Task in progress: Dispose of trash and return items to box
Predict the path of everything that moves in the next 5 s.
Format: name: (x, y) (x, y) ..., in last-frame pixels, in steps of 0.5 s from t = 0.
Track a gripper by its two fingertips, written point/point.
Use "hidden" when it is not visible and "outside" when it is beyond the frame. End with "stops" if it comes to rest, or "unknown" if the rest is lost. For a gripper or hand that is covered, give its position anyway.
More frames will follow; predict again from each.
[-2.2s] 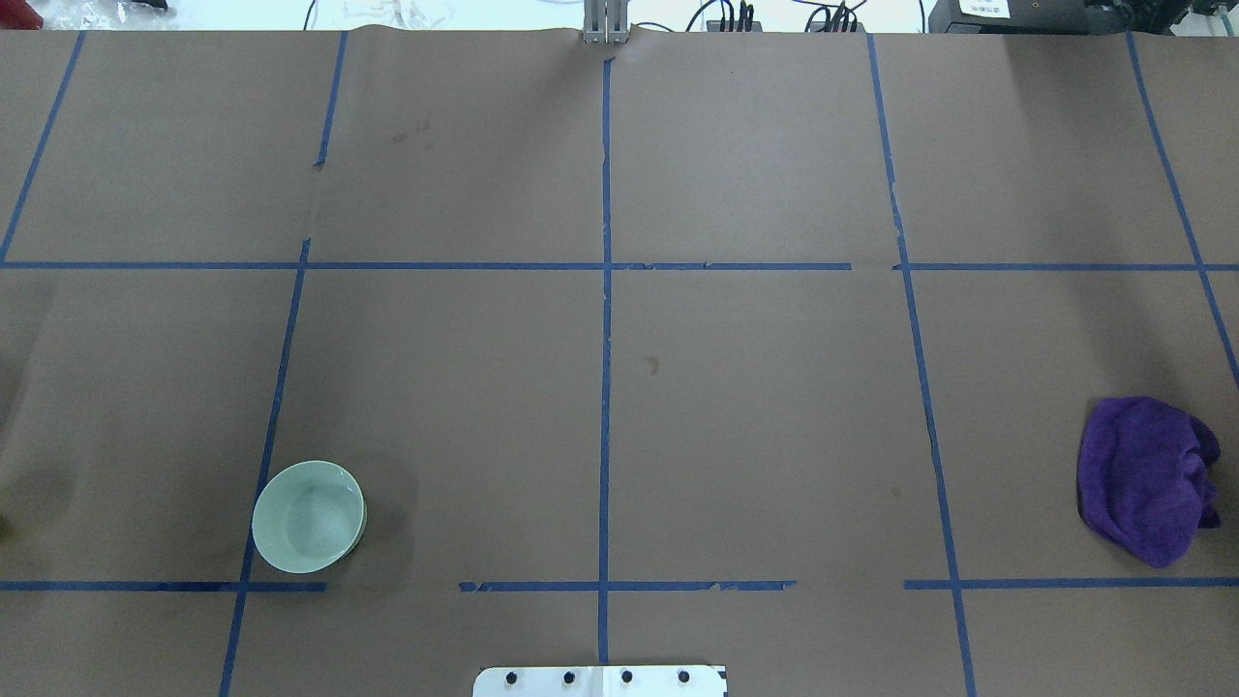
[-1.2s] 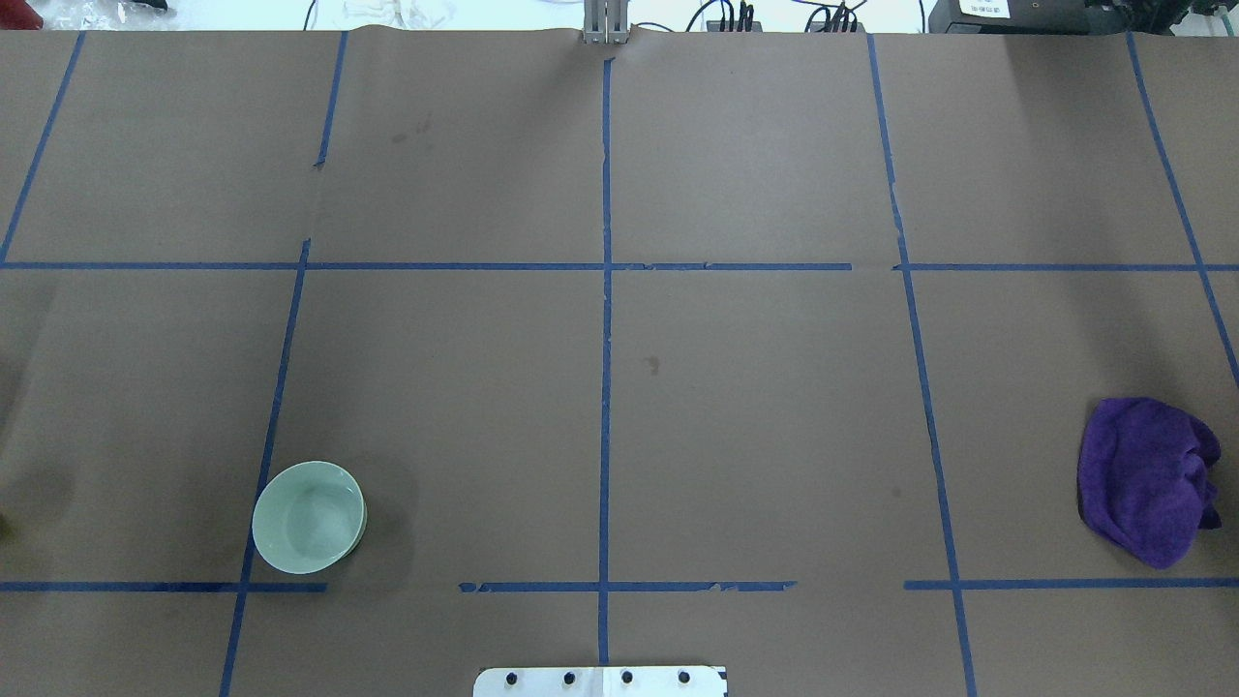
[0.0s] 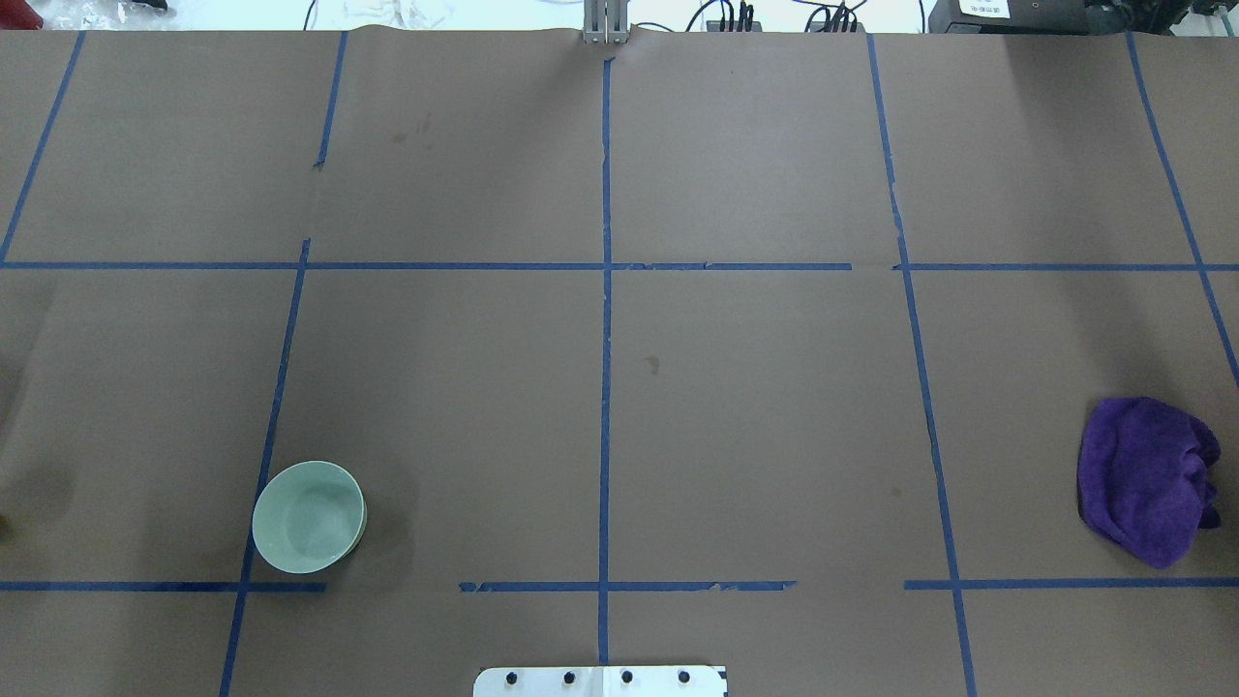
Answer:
robot's left gripper: outside outside outside outside/(19, 501) outside/(24, 512) outside/(35, 508) outside/(41, 508) (4, 515)/(28, 511) (27, 494)/(31, 493) outside outside
robot's right gripper: outside outside (1233, 224)/outside (1229, 226)/outside (1228, 228)/outside (1226, 230)/outside (1222, 232)/outside (1220, 235)/outside (1214, 233)/outside (1161, 239)/(1230, 230) (1105, 252)/(1173, 250)

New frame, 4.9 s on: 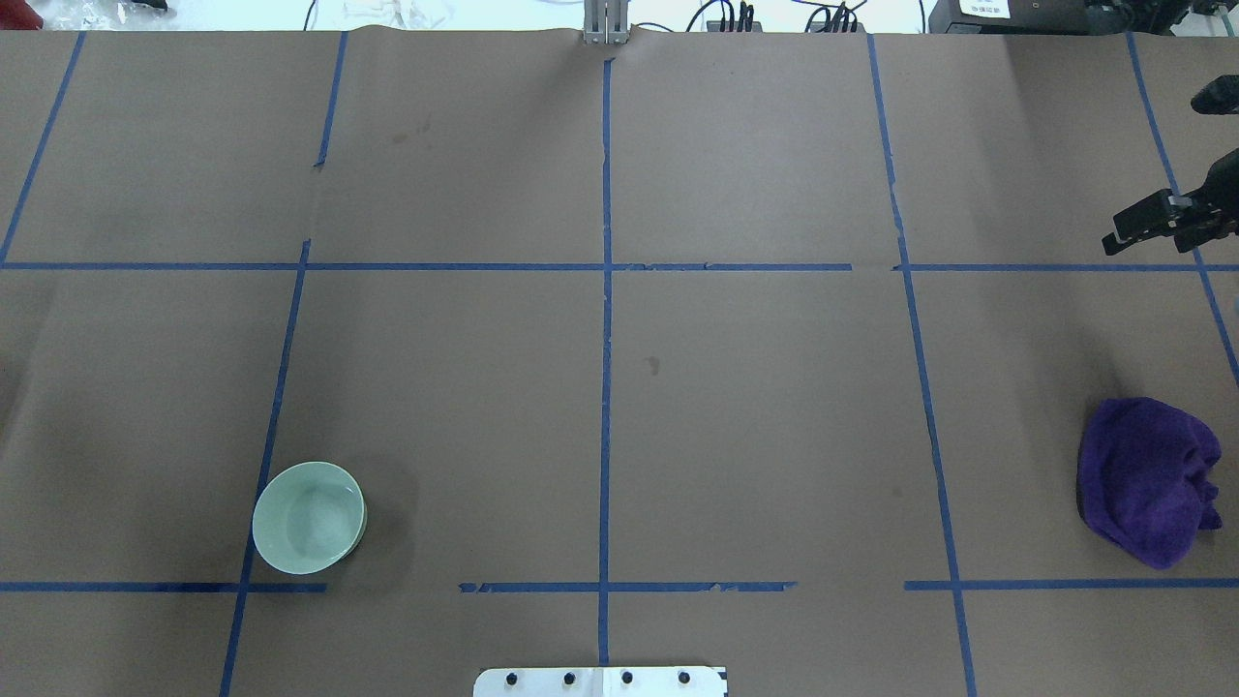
robot's left gripper: outside outside outside outside outside outside outside outside outside outside outside/(63, 282)
robot's right gripper: (1113, 249)/(1181, 246) (1086, 262)/(1154, 260) (1084, 264)/(1152, 263) (1080, 268)/(1148, 266) (1080, 269)/(1148, 267) (1081, 269)/(1148, 267) (1083, 272)/(1151, 270) (1085, 271)/(1153, 269) (1082, 285)/(1150, 284) (1109, 386)/(1179, 388) (1149, 453)/(1224, 456)

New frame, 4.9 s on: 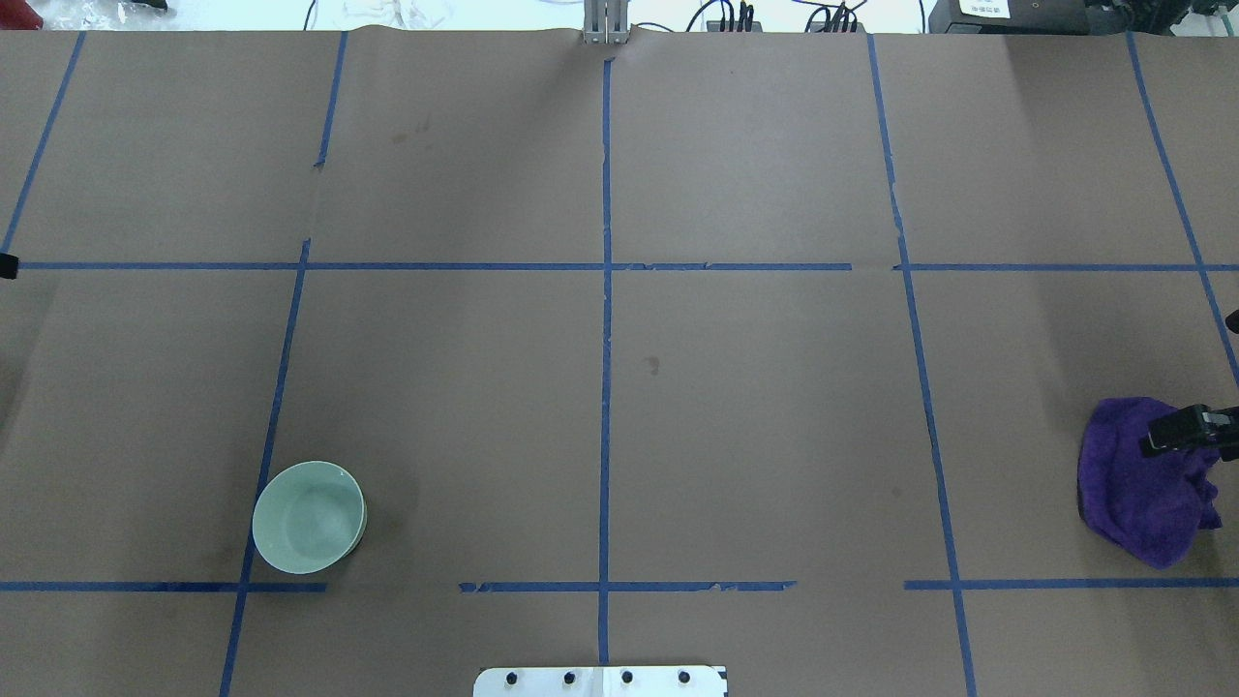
pale green bowl: (308, 517) (308, 517) (308, 517) (308, 517) (308, 517) (273, 463) (218, 378) (88, 276) hidden hidden hidden
purple cloth: (1146, 478) (1146, 478) (1136, 472) (1139, 448) (1175, 381) hidden hidden hidden hidden hidden hidden
robot's left gripper: outside/(30, 271) (81, 331)/(151, 334) (166, 410)/(233, 414) (242, 490)/(312, 489) (266, 519)/(318, 518) (297, 518)/(300, 518) (274, 445)/(276, 445) (92, 277)/(94, 277) outside outside outside
robot's right gripper: (1147, 447)/(1222, 451) (1144, 465)/(1219, 467) (1147, 469)/(1174, 469) (1155, 431)/(1158, 431) (1190, 359)/(1194, 360) outside outside outside outside outside outside

